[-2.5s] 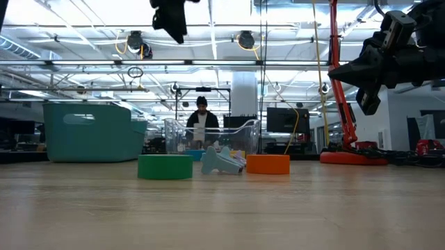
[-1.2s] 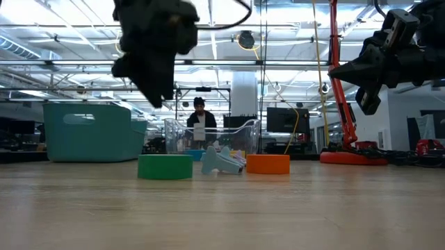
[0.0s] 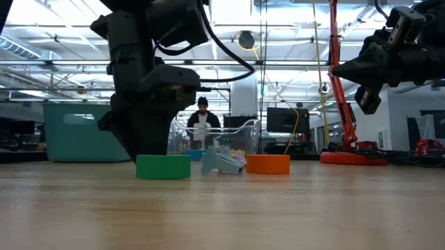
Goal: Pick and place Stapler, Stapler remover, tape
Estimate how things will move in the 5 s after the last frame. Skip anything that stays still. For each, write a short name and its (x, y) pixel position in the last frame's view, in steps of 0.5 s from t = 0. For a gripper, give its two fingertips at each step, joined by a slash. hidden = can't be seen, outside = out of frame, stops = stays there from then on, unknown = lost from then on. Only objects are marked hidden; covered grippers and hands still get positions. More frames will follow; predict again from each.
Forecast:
green tape roll: (163, 167) (154, 158) (157, 39) hidden (184, 12) (193, 59) (202, 78) (209, 113) (209, 137) (201, 145) (211, 143)
robot's left gripper: (141, 178)/(153, 175) (141, 172)/(144, 171) (162, 65)/(162, 61) outside (190, 39)/(190, 35) (193, 64)/(194, 62) (203, 81)/(204, 81) (215, 119)/(216, 119) (211, 139)/(212, 139) (201, 147)/(202, 147) (212, 143)/(213, 143)

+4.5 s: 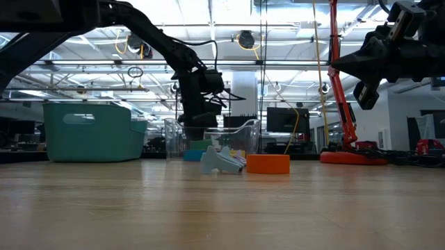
green tape roll: (201, 145) (211, 143) (216, 142) (217, 141) (213, 142) (209, 143) (213, 143) (214, 142) (215, 142) (218, 153) (218, 153)
robot's left gripper: (201, 147)/(202, 147) (212, 143)/(213, 143) (216, 147)/(217, 147) (212, 146)/(213, 146) (211, 143)/(212, 143) (206, 145)/(208, 146) (213, 143)/(214, 143) (217, 140)/(218, 140) (214, 141)/(216, 141) (211, 139)/(217, 141) (215, 95)/(220, 90)

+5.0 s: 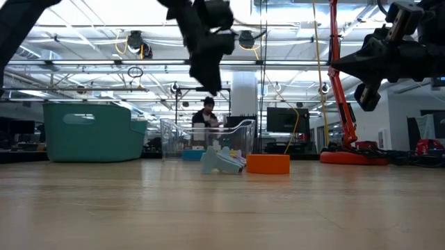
orange tape roll: (268, 164) (268, 164) (268, 164) (268, 164) (268, 164) (266, 164) (266, 149) (257, 17) (206, 24) (188, 54) (189, 87)
robot's left gripper: (215, 95)/(220, 90) (235, 73)/(240, 63) (254, 78)/(264, 68) (279, 103)/(283, 104) (272, 150)/(277, 154) (271, 162)/(274, 163) (274, 152)/(276, 152) (267, 10)/(269, 6) (213, 21)/(215, 20) (197, 54)/(200, 53) (199, 87)/(201, 86)

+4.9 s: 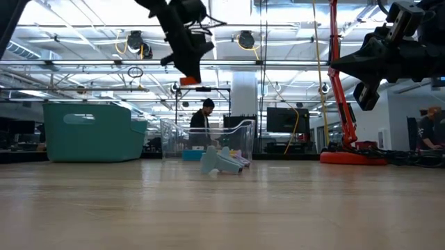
orange tape roll: (190, 81) (186, 113) (183, 129) (181, 135) (180, 141) (179, 144) stops
robot's left gripper: (198, 80)/(200, 80) (193, 119)/(195, 119) (190, 135)/(191, 135) (186, 140)/(188, 140) (185, 145)/(187, 145) (185, 145)/(188, 145) (185, 128)/(194, 127) (195, 62)/(205, 53) (212, 41)/(220, 27) (203, 51)/(215, 40) (178, 67)/(185, 51)
robot's right gripper: (332, 72)/(332, 72) (332, 72)/(332, 72) (332, 72)/(332, 72) (332, 72)/(332, 72) (332, 72)/(332, 72) (332, 72)/(332, 72) (332, 72)/(332, 72) (332, 72)/(332, 72) (332, 71)/(332, 71) (334, 49)/(333, 49) (333, 25)/(333, 25)

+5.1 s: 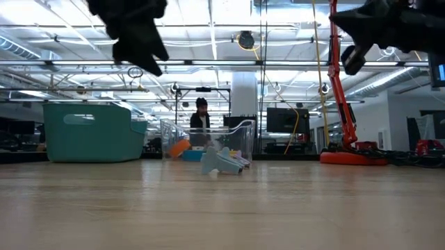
robot's left gripper: (165, 72)/(171, 57) (122, 69)/(122, 51) (91, 75)/(85, 57) (81, 69)/(72, 50) (87, 56)/(79, 32) (89, 27)/(65, 1) (88, 32)/(62, 7) (87, 35)/(62, 9) stops
robot's right gripper: (330, 18)/(329, 19) (292, 31)/(292, 31) (249, 36)/(249, 37) (232, 69)/(232, 69) (231, 78)/(231, 78) (225, 77)/(226, 78) (236, 92)/(242, 98) (232, 115)/(240, 122) (233, 134)/(242, 138) (230, 149)/(239, 152) (231, 155)/(240, 158)

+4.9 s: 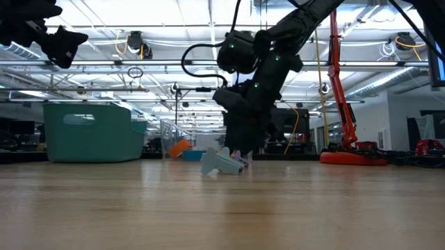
purple staple remover: (237, 159) (239, 159) (240, 156) (244, 100) hidden hidden hidden hidden hidden hidden hidden
robot's right gripper: (230, 155)/(239, 158) (236, 160)/(240, 161) (237, 159)/(239, 160) (239, 123)/(240, 124) (258, 4)/(257, 7) outside outside outside outside outside outside

